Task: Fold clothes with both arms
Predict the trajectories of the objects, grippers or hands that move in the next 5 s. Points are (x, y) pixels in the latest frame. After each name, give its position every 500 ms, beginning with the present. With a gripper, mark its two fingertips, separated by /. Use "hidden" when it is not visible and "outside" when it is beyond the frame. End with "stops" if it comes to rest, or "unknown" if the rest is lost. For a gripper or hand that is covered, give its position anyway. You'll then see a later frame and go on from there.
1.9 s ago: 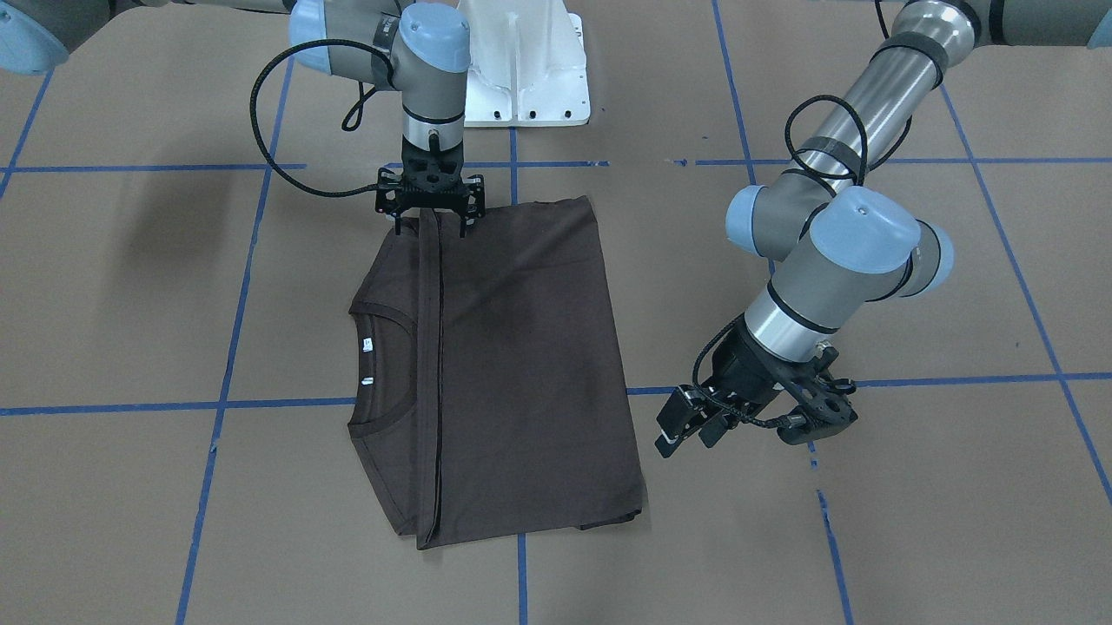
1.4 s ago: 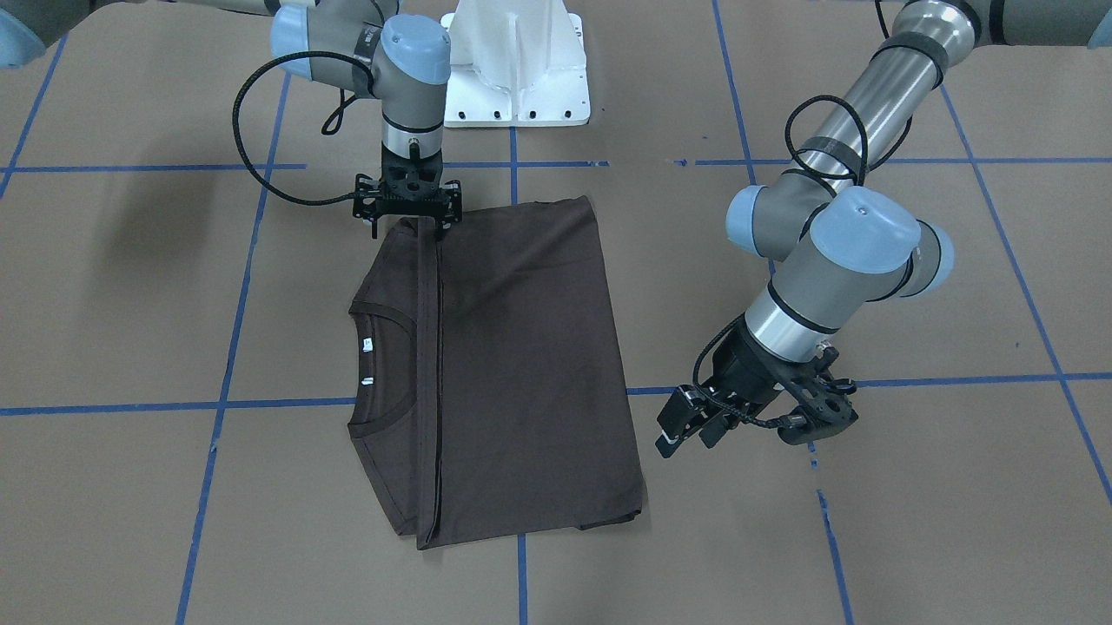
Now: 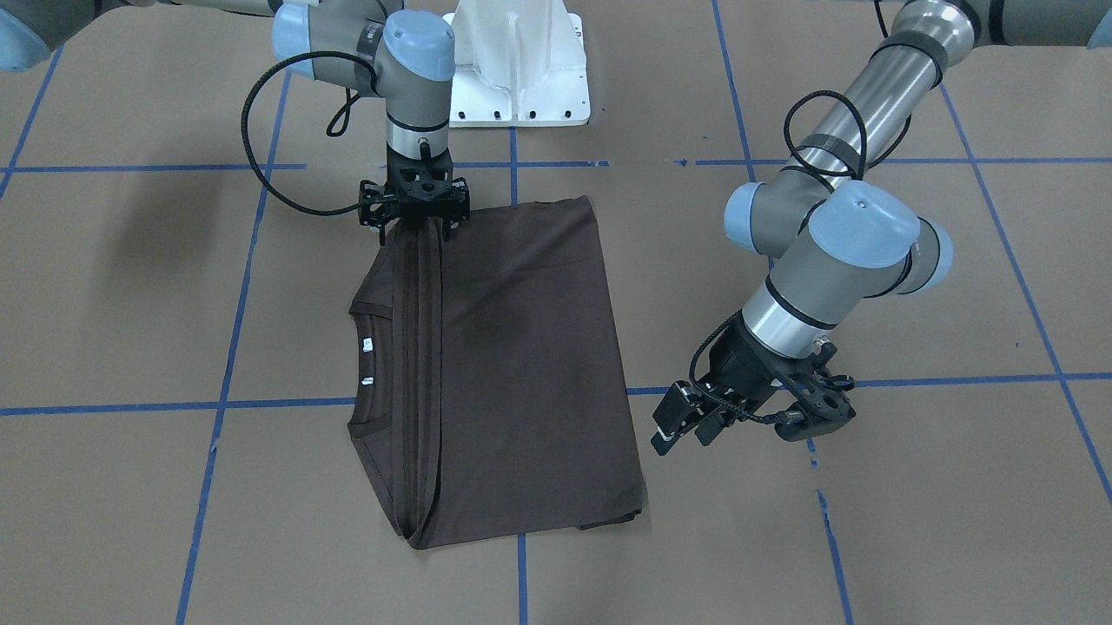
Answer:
robot's left gripper: (698, 442)/(657, 450) (695, 439)/(653, 446) (692, 437)/(650, 443) (686, 433)/(644, 439) (684, 432)/(642, 437) (679, 428)/(638, 435) (678, 427)/(637, 433) (674, 424)/(633, 431) (650, 390)/(611, 395) (606, 251)/(574, 256) (595, 208)/(565, 219)
robot's right gripper: (442, 240)/(385, 243) (436, 242)/(379, 245) (394, 236)/(335, 239) (415, 224)/(356, 222) (440, 228)/(393, 211) (431, 242)/(399, 221) (421, 247)/(400, 232) (411, 241)/(409, 240) (412, 235)/(409, 233) (411, 217)/(408, 215) (412, 215)/(409, 213)

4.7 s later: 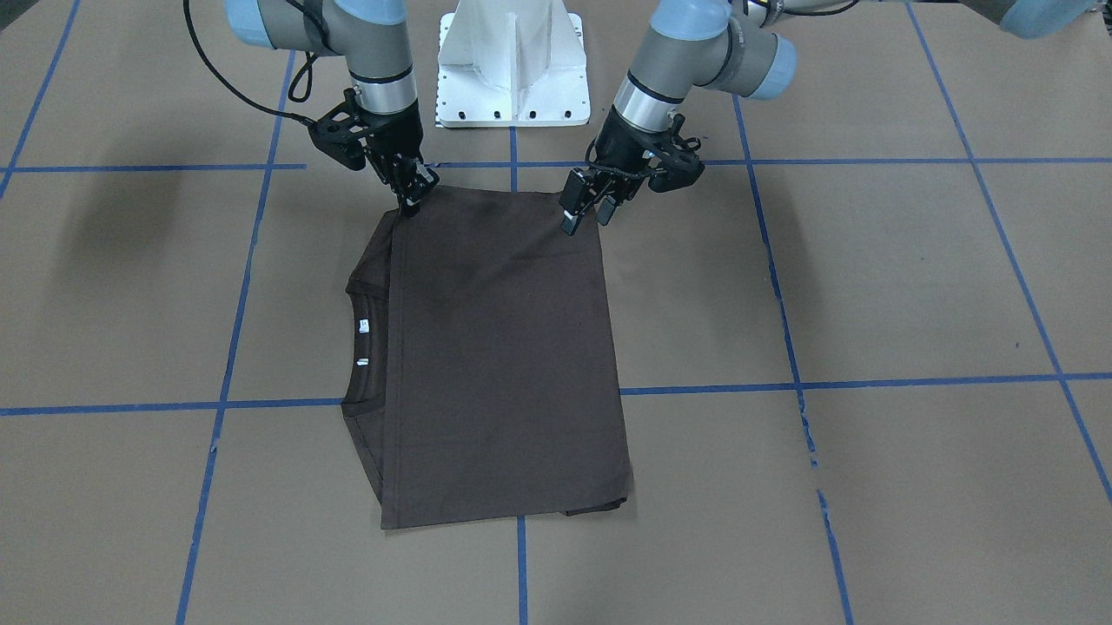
dark brown T-shirt: (490, 356) (490, 355) (490, 355) (489, 346) (488, 310) (486, 274) (485, 266) (490, 293) (499, 323) (504, 344) (504, 351)
robot's left gripper: (598, 225)/(566, 233) (595, 203)/(564, 214) (592, 193)/(565, 203) (578, 195)/(572, 197) (570, 182)/(569, 182) (561, 116)/(560, 117) (564, 104)/(563, 104) (590, 207)/(589, 208) (601, 307)/(600, 307) (670, 418)/(649, 424) (728, 416)/(671, 423)
robot's right gripper: (411, 215)/(409, 214) (412, 214)/(409, 213) (412, 214)/(410, 212) (413, 213)/(410, 212) (414, 209)/(411, 207) (409, 164)/(406, 162) (396, 135)/(393, 133) (416, 226)/(413, 224) (439, 313)/(436, 311) (442, 427)/(414, 410) (407, 457)/(350, 427)

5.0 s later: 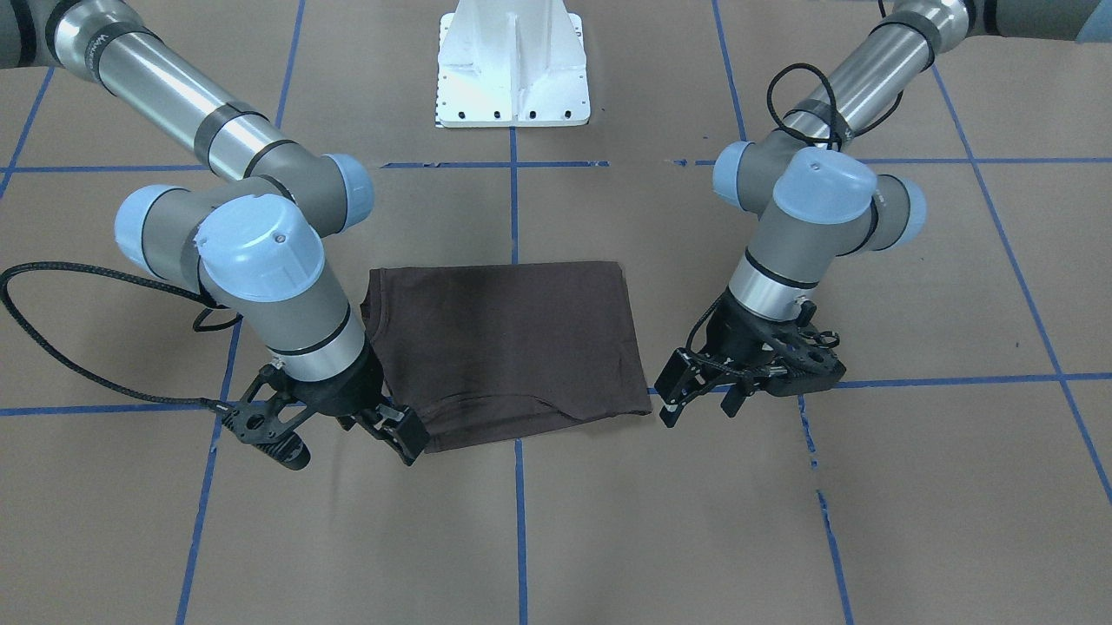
robot's left gripper: (722, 417)/(666, 425) (923, 418)/(853, 405) outside/(1104, 382) outside outside/(1093, 324) outside/(1087, 318) outside/(1086, 316) outside/(1083, 311) stops
robot's right gripper: (414, 456)/(357, 425) (170, 485)/(96, 473) outside outside outside outside outside outside stops

